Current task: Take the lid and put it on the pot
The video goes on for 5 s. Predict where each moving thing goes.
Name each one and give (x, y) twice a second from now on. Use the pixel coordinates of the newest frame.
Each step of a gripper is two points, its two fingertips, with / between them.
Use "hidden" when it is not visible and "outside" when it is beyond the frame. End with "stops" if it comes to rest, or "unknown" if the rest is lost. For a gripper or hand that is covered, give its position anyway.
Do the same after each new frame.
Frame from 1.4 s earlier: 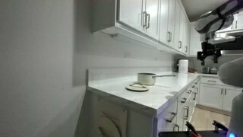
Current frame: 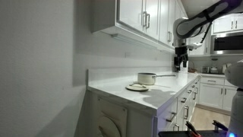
gripper: (185, 67)/(179, 70) (170, 71)/(167, 73) (162, 73)/(160, 75) (155, 75)/(153, 78) (147, 78)/(146, 81) (139, 77)/(138, 81) (137, 80)/(135, 84) (135, 82)/(133, 85) (136, 81)/(133, 84) (139, 81)/(135, 84) (140, 83)/(137, 86)

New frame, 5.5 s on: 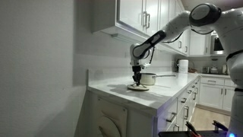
cream pot lid: (138, 87) (139, 86) (140, 74) (144, 61) (145, 58) (146, 60) (146, 63) (147, 67) (147, 68) (149, 67) (149, 67)
gripper: (139, 85)/(138, 86) (139, 85)/(138, 85) (141, 73)/(140, 74) (145, 60)/(144, 60) (146, 57)/(145, 57) (147, 59)/(146, 59) (148, 62)/(146, 62) (148, 66)/(147, 66) (148, 67)/(146, 67) (150, 65)/(149, 66) (150, 66)/(149, 66)

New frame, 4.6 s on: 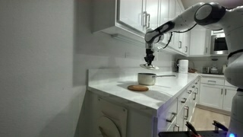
cream pot lid: (149, 67) (149, 68) (149, 69) (149, 70) (149, 70) (149, 70) (148, 71) (147, 72) stops
gripper: (150, 65)/(149, 66) (150, 66)/(149, 67) (150, 68)/(149, 68) (150, 68)/(148, 69) (150, 68)/(148, 69) (150, 69)/(149, 69) (150, 69)/(149, 70) (149, 71)/(148, 71) (146, 72)/(145, 73) stops

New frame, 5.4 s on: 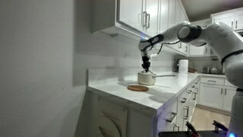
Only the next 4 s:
gripper: (148, 72)/(147, 72) (148, 72)/(146, 72) (148, 72)/(147, 72) (149, 70)/(145, 72) (149, 70)/(145, 72) (152, 70)/(147, 71) stops

